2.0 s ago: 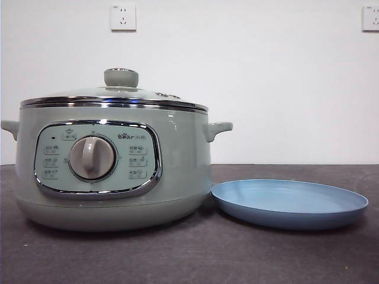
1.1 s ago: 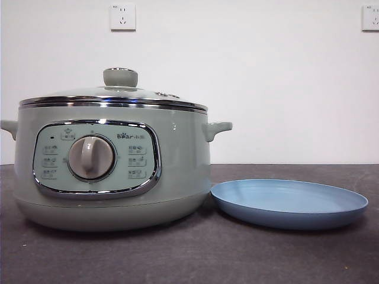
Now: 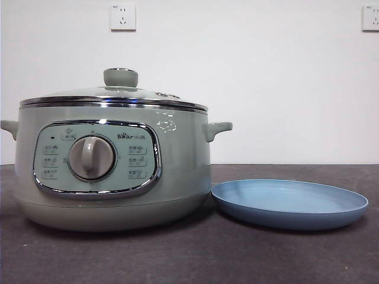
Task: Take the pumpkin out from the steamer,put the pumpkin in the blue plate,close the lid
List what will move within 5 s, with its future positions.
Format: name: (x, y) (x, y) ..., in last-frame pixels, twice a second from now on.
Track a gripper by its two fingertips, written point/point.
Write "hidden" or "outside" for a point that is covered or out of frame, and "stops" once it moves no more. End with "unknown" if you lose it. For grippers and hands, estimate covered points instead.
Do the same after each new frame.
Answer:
glass steamer lid with knob: (115, 94) (115, 94) (115, 94) (115, 94) (115, 94) (115, 94) (115, 94) (81, 38) hidden (18, 0) (16, 0)
left gripper: outside outside outside outside (105, 61)/(142, 40) (108, 76)/(138, 65) (110, 83)/(136, 76) outside outside outside outside
right gripper: outside outside outside outside outside outside outside (314, 0)/(349, 9) (237, 0)/(281, 35) (144, 14)/(198, 58) (102, 66)/(160, 83)

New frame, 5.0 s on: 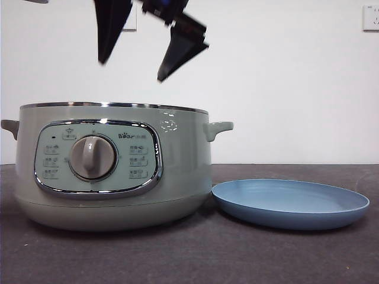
glass steamer lid with knob: (17, 0) (12, 1) (12, 2) (12, 3) (12, 4) (12, 3) (13, 2) (16, 1) (18, 2) (62, 31) (105, 83)
small orange pumpkin: hidden hidden hidden (264, 36) (336, 59) (294, 137) (293, 183) (296, 187) (300, 189) stops
left gripper: outside outside outside outside outside outside outside outside outside (52, 8)/(77, 4) (104, 68)/(132, 65)
right gripper: (102, 63)/(160, 80) (102, 146)/(158, 153) (111, 142)/(153, 146) (218, 51)/(271, 47) (306, 66)/(362, 45) (267, 139)/(323, 131) (266, 186)/(319, 176) (269, 191)/(323, 182) (262, 192)/(326, 185) (271, 70)/(331, 81) (303, 13)/(367, 27)

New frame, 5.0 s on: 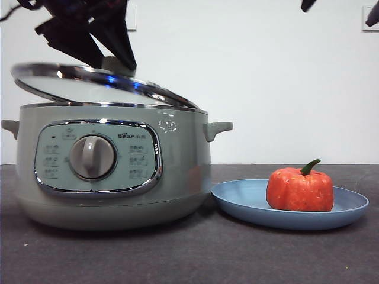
glass steamer lid with knob: (107, 85) (121, 94) (118, 95) stops
left gripper: (107, 70)/(134, 68) (116, 83)/(144, 77) (105, 72)/(142, 62) (76, 25)/(108, 9) outside outside outside outside outside outside outside
right gripper: (304, 11)/(368, 25) (307, 13)/(371, 26) (310, 15)/(372, 28) (318, 22)/(378, 34) outside outside outside outside outside outside outside

